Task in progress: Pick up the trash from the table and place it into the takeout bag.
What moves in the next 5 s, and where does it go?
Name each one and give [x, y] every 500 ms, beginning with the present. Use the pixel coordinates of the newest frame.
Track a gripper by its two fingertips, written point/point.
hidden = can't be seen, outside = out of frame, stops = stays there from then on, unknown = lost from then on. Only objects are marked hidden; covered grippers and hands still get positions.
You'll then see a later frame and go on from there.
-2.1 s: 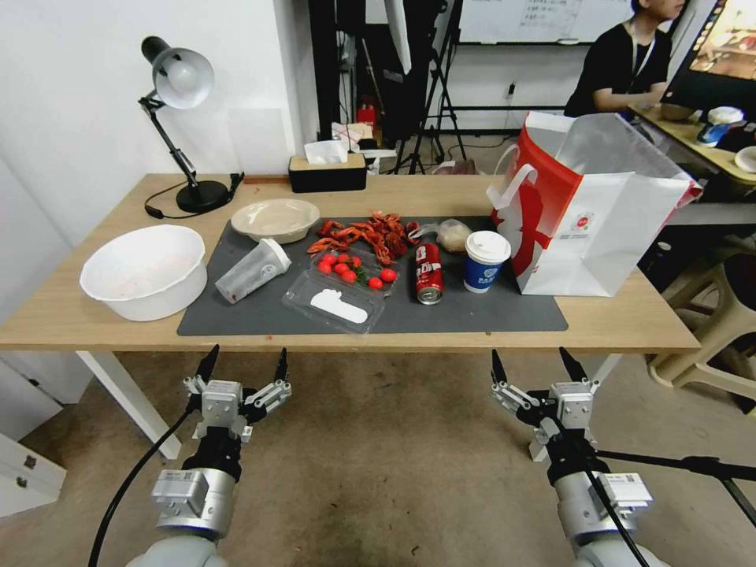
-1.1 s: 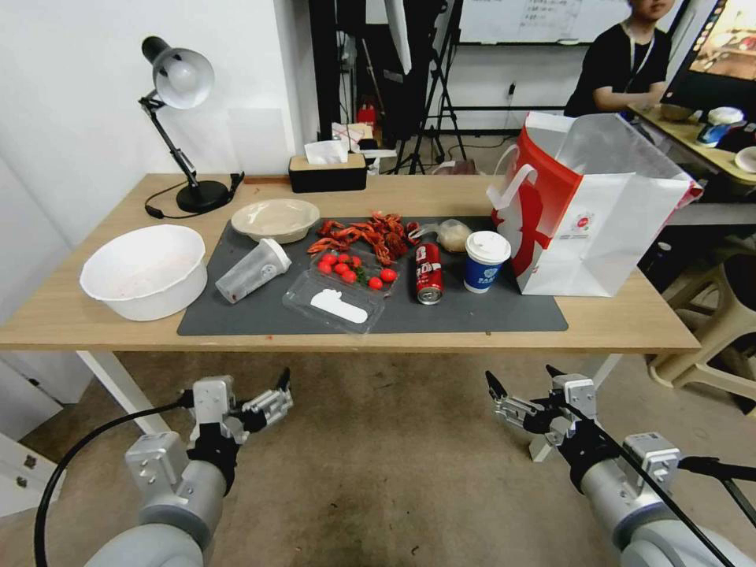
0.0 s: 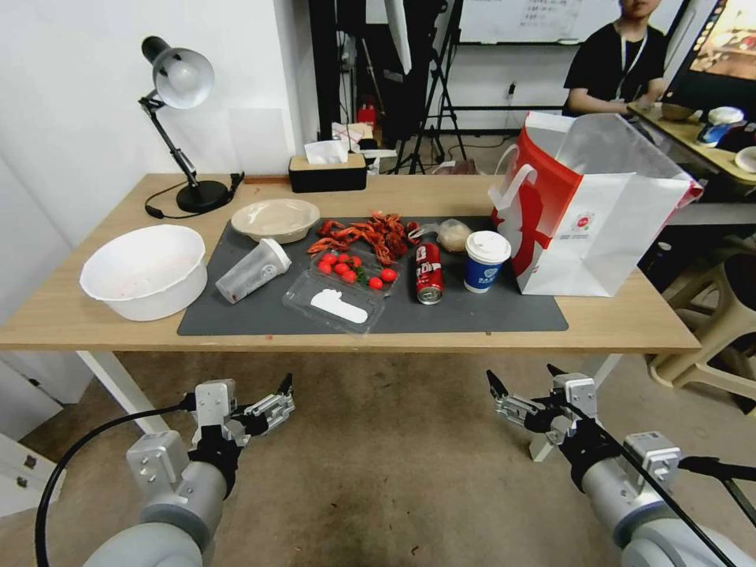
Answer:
blue paper cup with white lid: [484, 261] [484, 261] [484, 261] [484, 261] [484, 261] [484, 261] [483, 261] [482, 261] [487, 258] [502, 221] [564, 153]
robot's left gripper: [231, 386]/[290, 376] [231, 382]/[290, 372] [229, 379]/[288, 369] [227, 374]/[286, 363] [223, 374]/[282, 362] stops
robot's right gripper: [548, 366]/[489, 372] [551, 332]/[494, 339] [558, 304]/[503, 316] [554, 281]/[503, 295] [529, 265]/[483, 279] [508, 264]/[465, 276] [495, 265]/[453, 277] [488, 267]/[453, 276] [479, 271]/[459, 275] [494, 244]/[472, 251] [559, 174]/[531, 181]

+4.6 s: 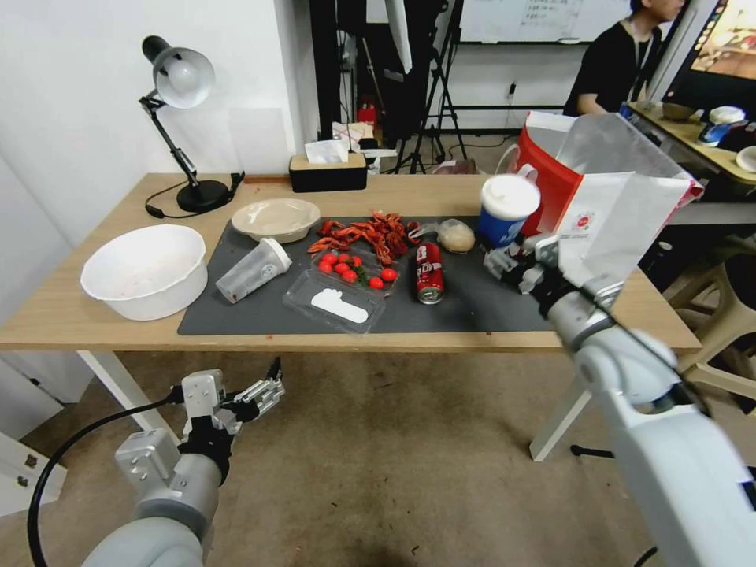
blue paper cup with white lid: [506, 211] [579, 138] [593, 141] [607, 143] hidden hidden hidden hidden hidden hidden hidden
robot's left gripper: [219, 373]/[278, 360] [218, 373]/[277, 360] [218, 373]/[278, 360] [219, 373]/[278, 360] [218, 373]/[278, 360] [218, 372]/[277, 359] [216, 371]/[276, 357] [216, 368]/[275, 354] [215, 366]/[274, 353] [215, 366]/[273, 353] [202, 360]/[262, 351]
robot's right gripper: [503, 224]/[480, 232] [567, 166]/[538, 172] [615, 127]/[584, 129] [630, 150]/[587, 145] [637, 153]/[580, 146] [636, 151]/[578, 144] [615, 133]/[555, 133] [589, 167]/[524, 179] [574, 256]/[511, 262] [560, 323]/[502, 327] [548, 354]/[494, 358]

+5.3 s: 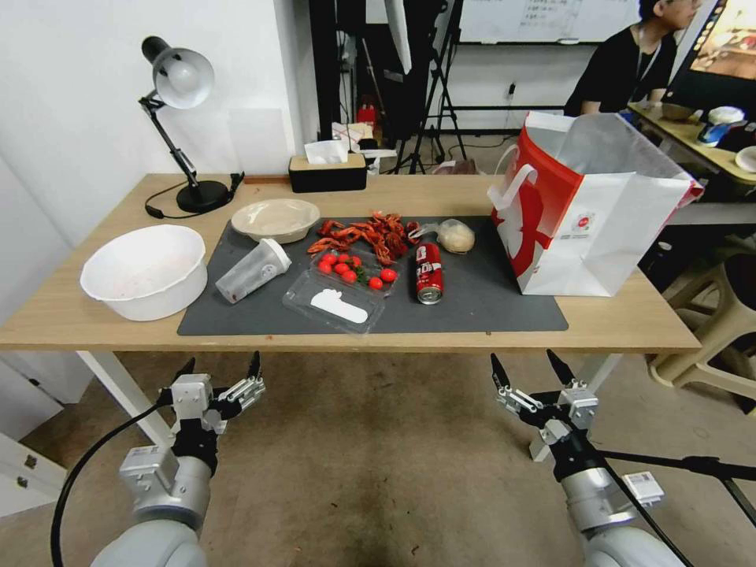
red cola can: [429, 273] [429, 273] [429, 273] [429, 273] [429, 273] [429, 273] [429, 273] [431, 267] [461, 212] [536, 123] [578, 121]
robot's right gripper: [547, 351]/[493, 356] [529, 323]/[478, 328] [484, 283]/[436, 287] [461, 277]/[414, 281] [452, 273]/[406, 276] [454, 273]/[409, 276] [449, 277]/[406, 281] [441, 281]/[418, 283] [466, 222]/[445, 225] [558, 108]/[531, 109] [601, 123]/[573, 121]

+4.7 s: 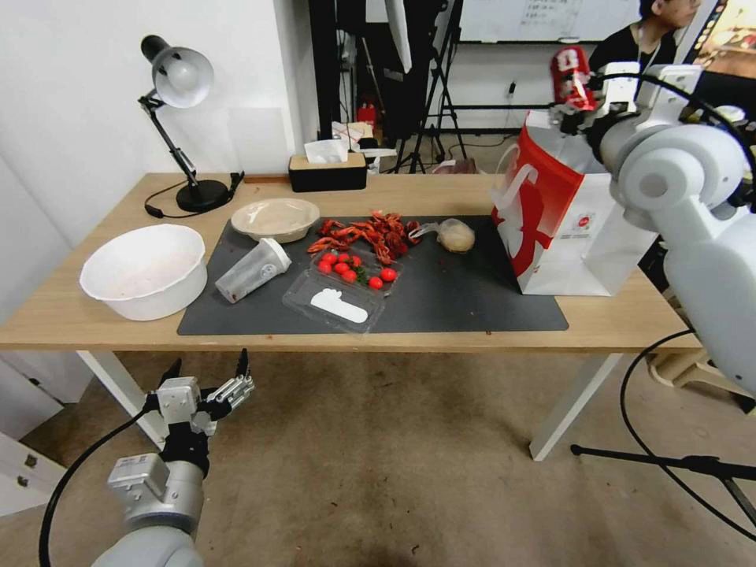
red cola can: [574, 87] [581, 143] hidden hidden hidden hidden hidden hidden hidden hidden hidden
robot's right gripper: [589, 102]/[562, 102] [610, 130]/[568, 125] [614, 146]/[555, 139] [612, 149]/[552, 144] [612, 143]/[548, 147] [586, 184]/[521, 191] [557, 270]/[498, 277] [540, 326]/[484, 333] [530, 339]/[476, 344] [520, 299]/[466, 305] [505, 268]/[453, 273]

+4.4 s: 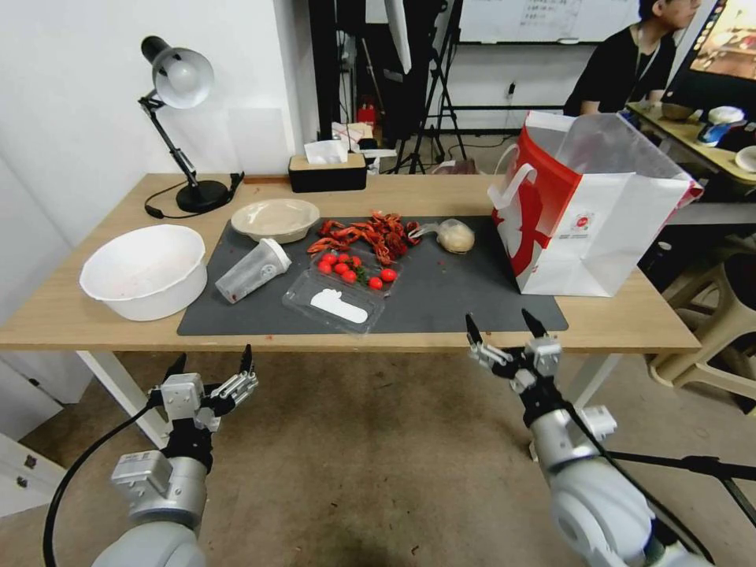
robot's right gripper: [522, 310]/[468, 316] [509, 274]/[457, 278] [486, 255]/[437, 259] [484, 248]/[436, 251] [483, 234]/[438, 238] [482, 224]/[439, 230] [478, 228]/[437, 236] stops

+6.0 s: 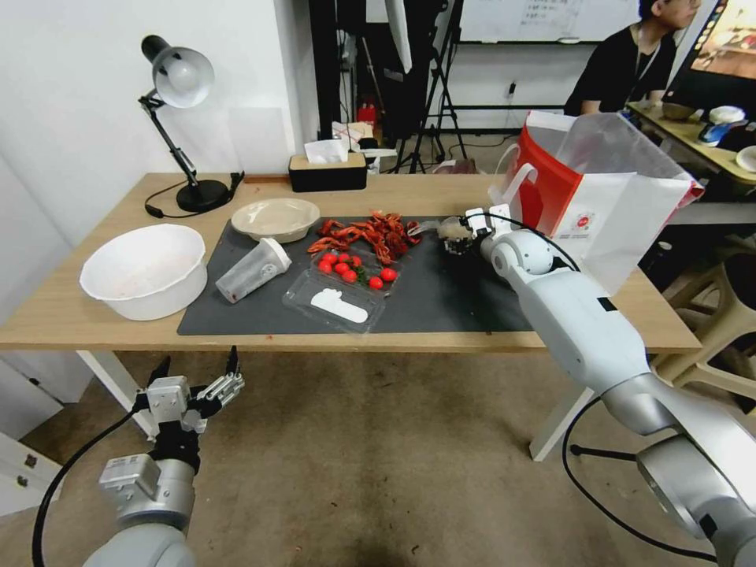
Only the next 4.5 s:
bun in clear plastic bag: [451, 233] [455, 231] [461, 228] [488, 203] [560, 110] [607, 116] [594, 167] hidden hidden hidden
robot's right gripper: [466, 236]/[445, 241] [460, 238]/[456, 239] [463, 236]/[459, 237] [472, 234]/[469, 235] [498, 191]/[494, 192] [622, 93]/[596, 98] [644, 133]/[587, 137] [637, 140]/[575, 144] [605, 132]/[543, 135] [575, 162]/[513, 172]

